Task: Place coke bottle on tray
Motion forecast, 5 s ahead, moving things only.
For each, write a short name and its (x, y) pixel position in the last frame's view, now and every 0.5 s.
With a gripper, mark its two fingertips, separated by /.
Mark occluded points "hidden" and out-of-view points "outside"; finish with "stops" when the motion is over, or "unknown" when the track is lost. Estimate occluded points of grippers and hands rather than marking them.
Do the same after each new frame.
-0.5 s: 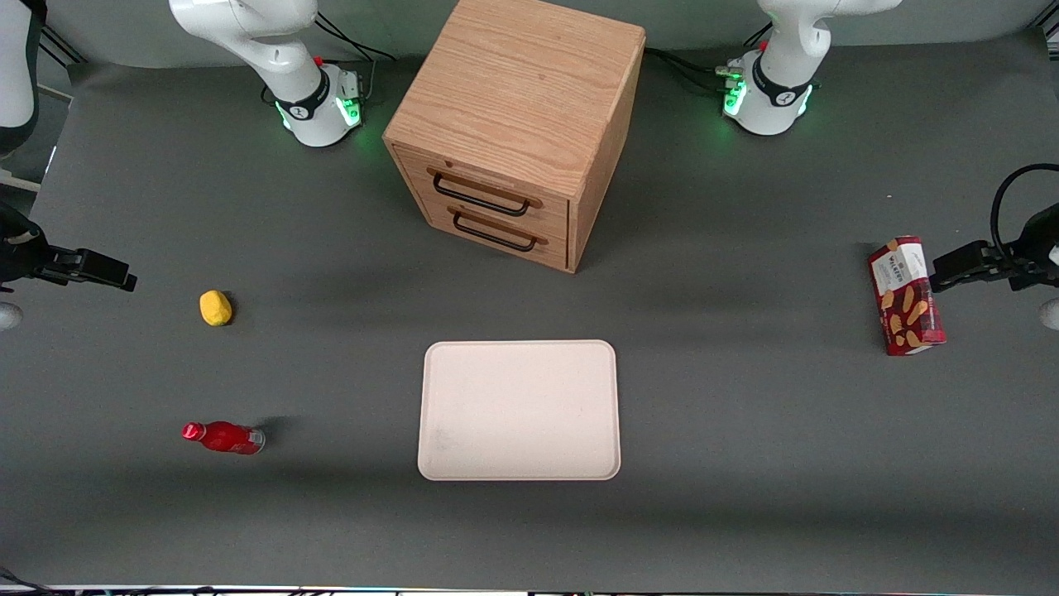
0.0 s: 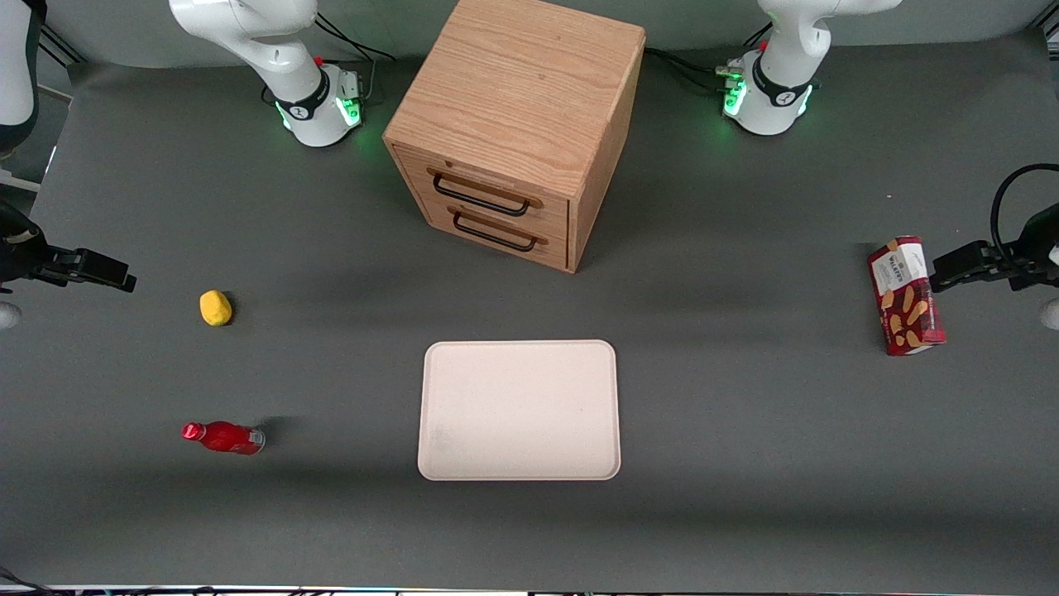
red coke bottle: (228, 437) (228, 437) (228, 437) (228, 437) (228, 437) (228, 437) (228, 437) (228, 437) (202, 415) (186, 401) (240, 395)
gripper: (72, 282)/(133, 287) (66, 313)/(129, 315) (96, 389)/(159, 383) (150, 432)/(205, 419) (176, 444)/(227, 429) (179, 443)/(225, 429) (193, 440)/(218, 432) (197, 439)/(214, 433) (169, 420)/(187, 413) (121, 396)/(143, 387) (201, 382)/(224, 375)

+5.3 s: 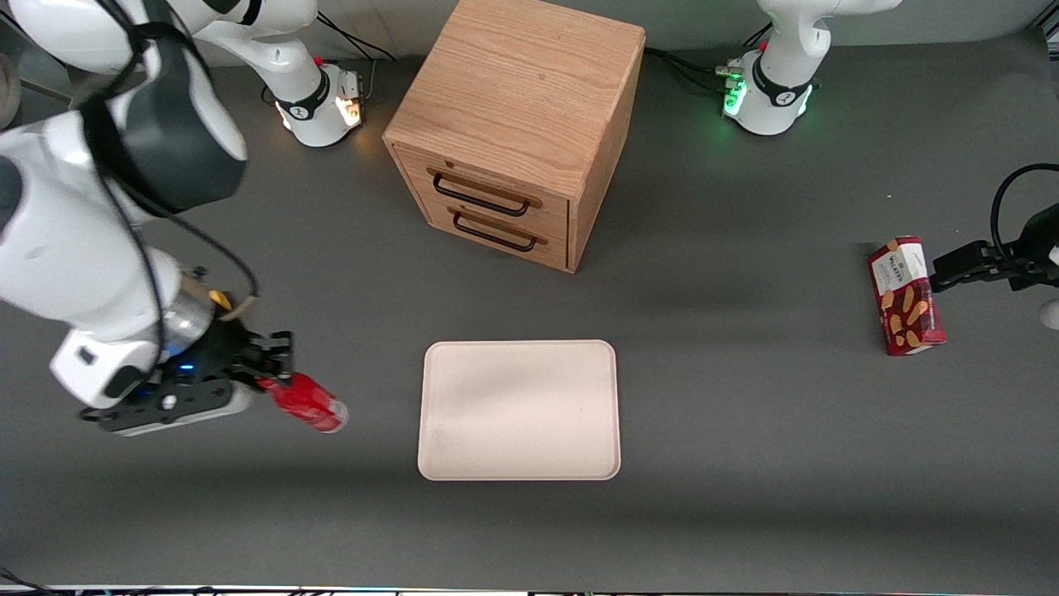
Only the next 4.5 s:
red coke bottle: (306, 401) (378, 420) (410, 435) (428, 423) (438, 425) stops
gripper: (270, 388)/(292, 383) (343, 404)/(364, 400) (381, 425)/(399, 422) (402, 414)/(420, 411) (414, 417)/(431, 413) (416, 424)/(433, 420) (406, 428)/(439, 421) (395, 433)/(446, 421) (369, 442)/(423, 433) (259, 406)/(314, 408)

